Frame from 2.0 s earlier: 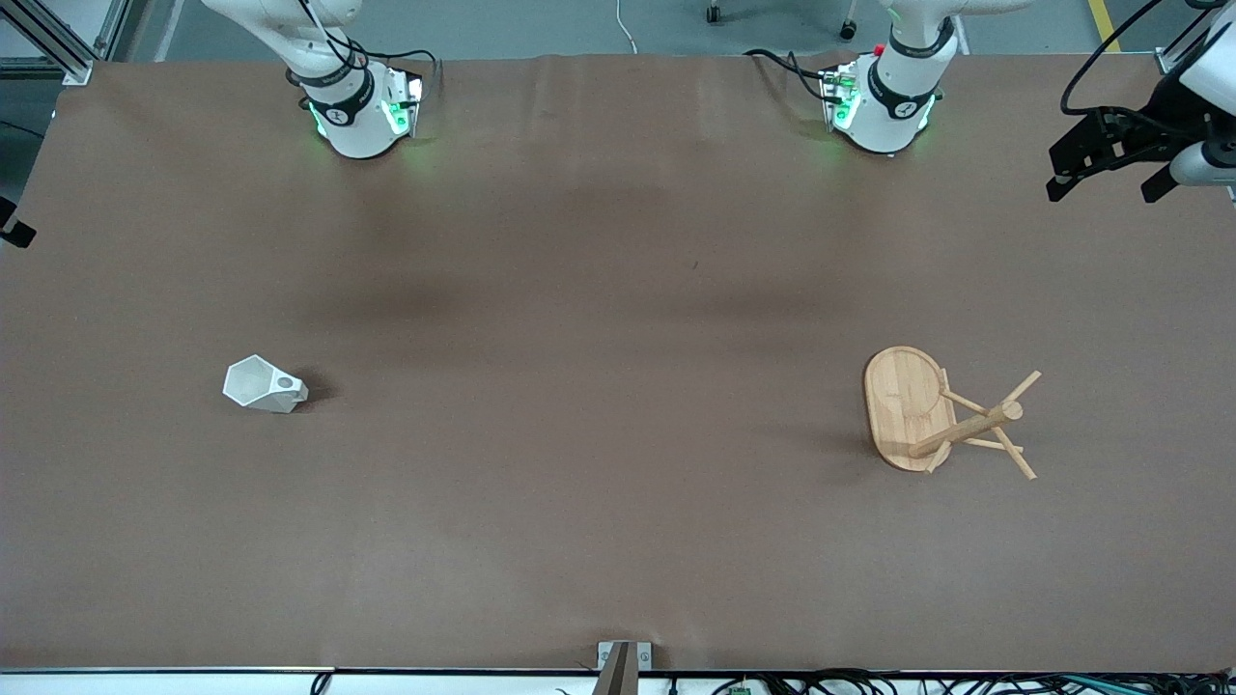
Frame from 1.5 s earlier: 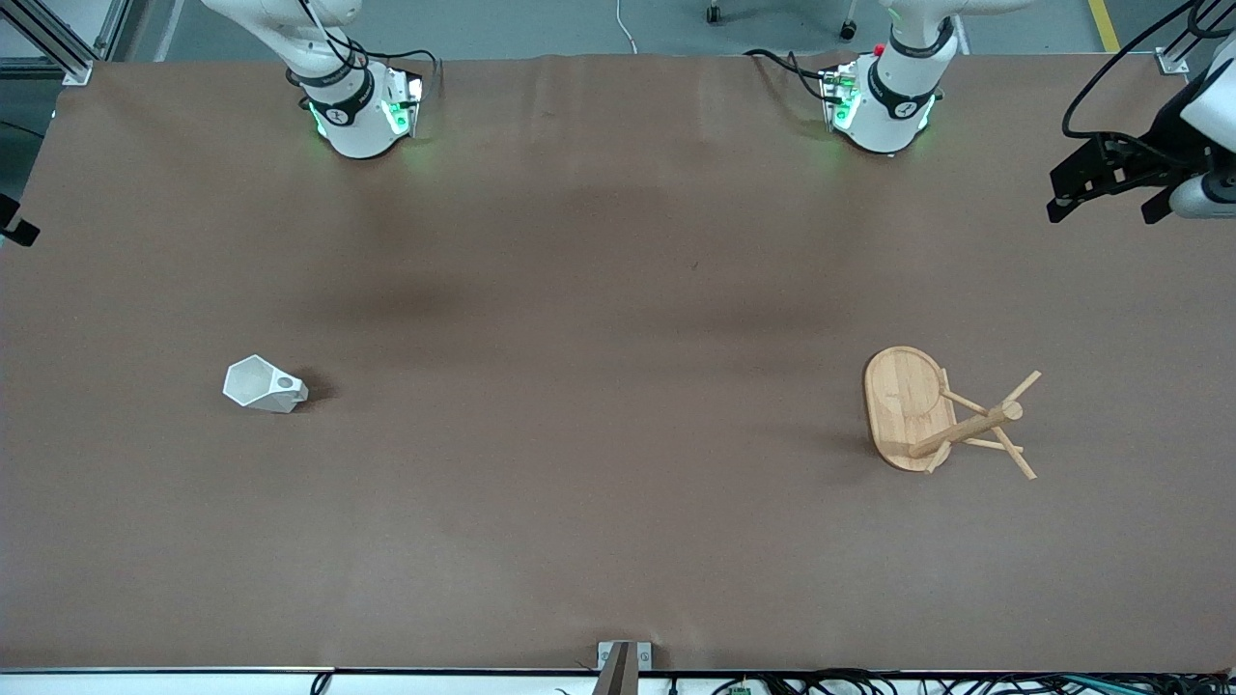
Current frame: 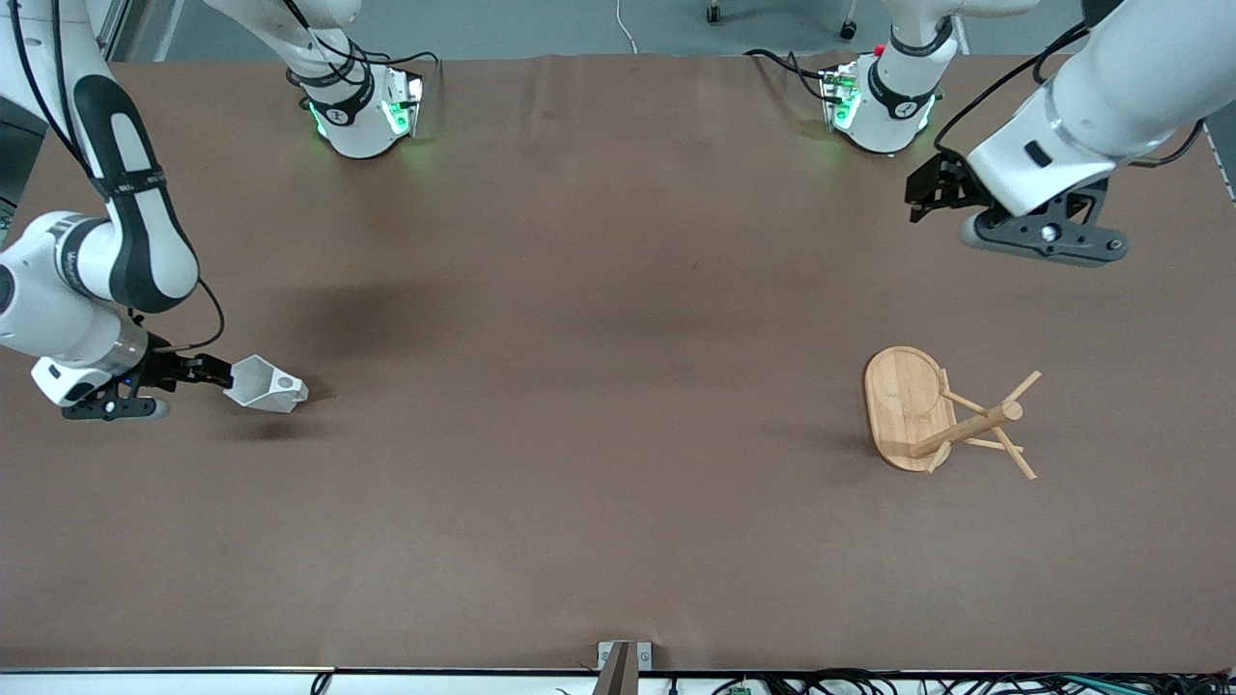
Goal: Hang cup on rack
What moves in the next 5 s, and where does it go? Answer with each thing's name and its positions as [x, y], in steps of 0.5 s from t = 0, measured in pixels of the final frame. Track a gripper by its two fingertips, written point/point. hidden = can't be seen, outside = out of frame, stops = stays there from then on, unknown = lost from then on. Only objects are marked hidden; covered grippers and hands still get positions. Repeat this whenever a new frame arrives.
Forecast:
white faceted cup: [263, 384] [263, 384] [261, 384] [264, 381] [265, 359] [384, 327] [484, 287] [520, 256] [518, 245] [514, 243] [548, 275]
robot's left gripper: [915, 216]/[993, 230] [870, 232]/[944, 249] [862, 248]/[933, 265] [836, 259]/[905, 280] [736, 259]/[796, 296] [653, 238]/[699, 293] [564, 206]/[601, 266] [538, 207]/[572, 268] [527, 218]/[555, 280] [523, 221]/[544, 269] [529, 231]/[550, 279]
robot's right gripper: [172, 386]/[225, 383] [199, 390]/[247, 387] [229, 390]/[239, 389] [237, 388]/[239, 388] [236, 370]/[238, 370] [362, 340]/[363, 340] [483, 294]/[485, 293] [515, 268]/[516, 267] [512, 255]/[512, 254] [509, 255]/[510, 254] [481, 253]/[495, 237]

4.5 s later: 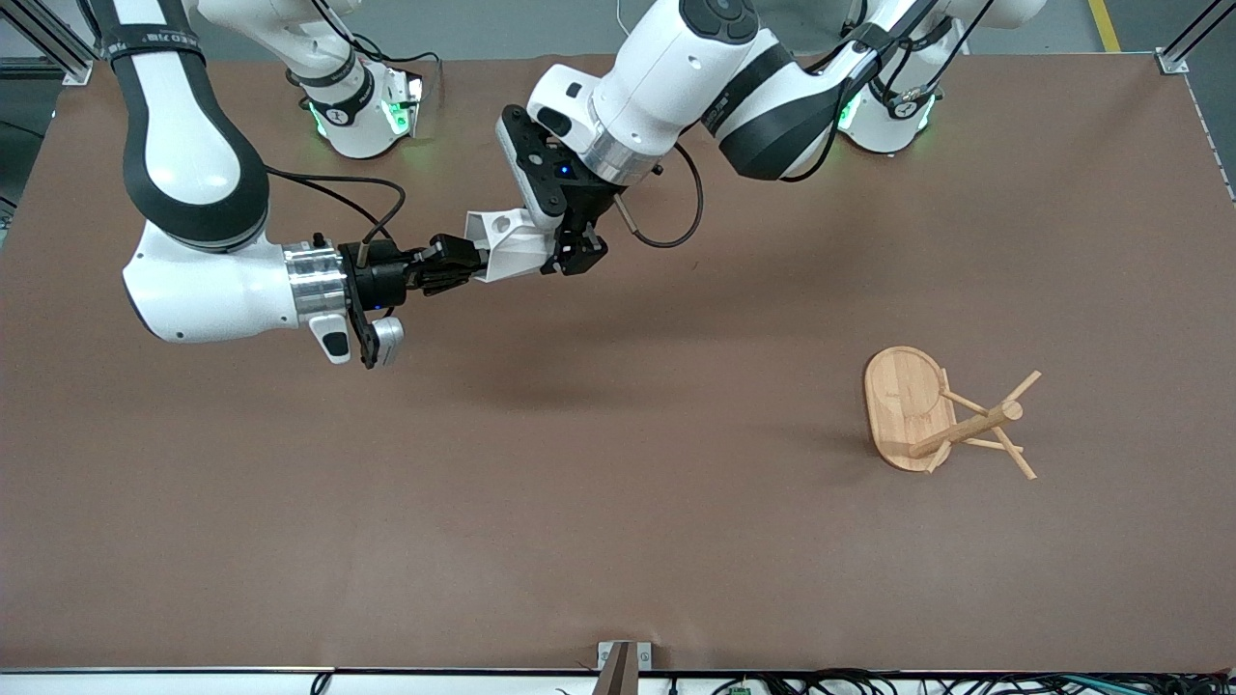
white faceted cup: [514, 243] [548, 275] [583, 308] [665, 358] [796, 410] [874, 389] [891, 370] [895, 370] [898, 376] [908, 382] [925, 386]
robot's left gripper: [523, 221]/[544, 269] [529, 231]/[550, 279] [576, 268]/[598, 314] [670, 327]/[708, 365] [778, 375]/[827, 396] [847, 361]/[896, 371] [866, 343]/[913, 349] [875, 342]/[922, 352] [873, 350]/[920, 364] [890, 354]/[935, 372] [906, 359]/[951, 375]
robot's right gripper: [509, 255]/[510, 254] [480, 253]/[495, 237] [331, 287]/[371, 272] [153, 290]/[212, 288] outside/[43, 270] outside/[42, 253] outside/[41, 253] outside/[70, 251] outside/[33, 245] stops

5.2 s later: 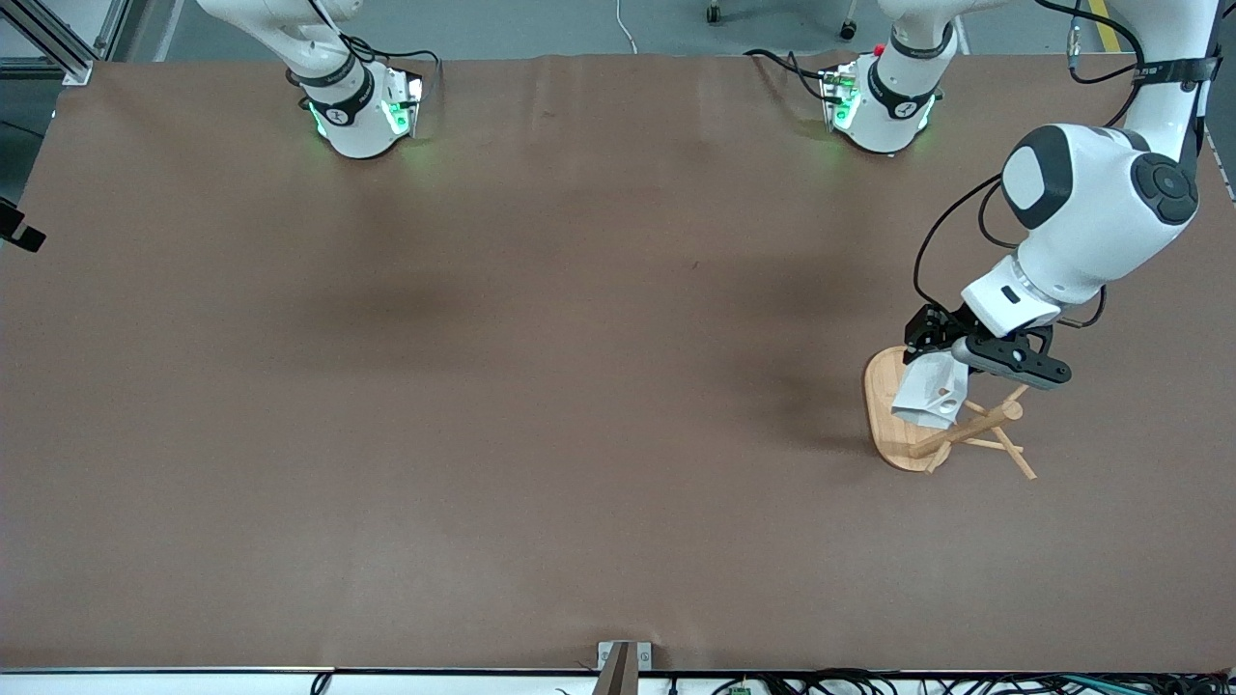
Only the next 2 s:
white faceted cup: [931, 388] [954, 443] [947, 427] stops
robot's left gripper: [909, 361]/[953, 377] [910, 359]/[969, 377] [967, 292]/[1035, 300] [1011, 252]/[1095, 259] [1025, 211]/[1112, 216]

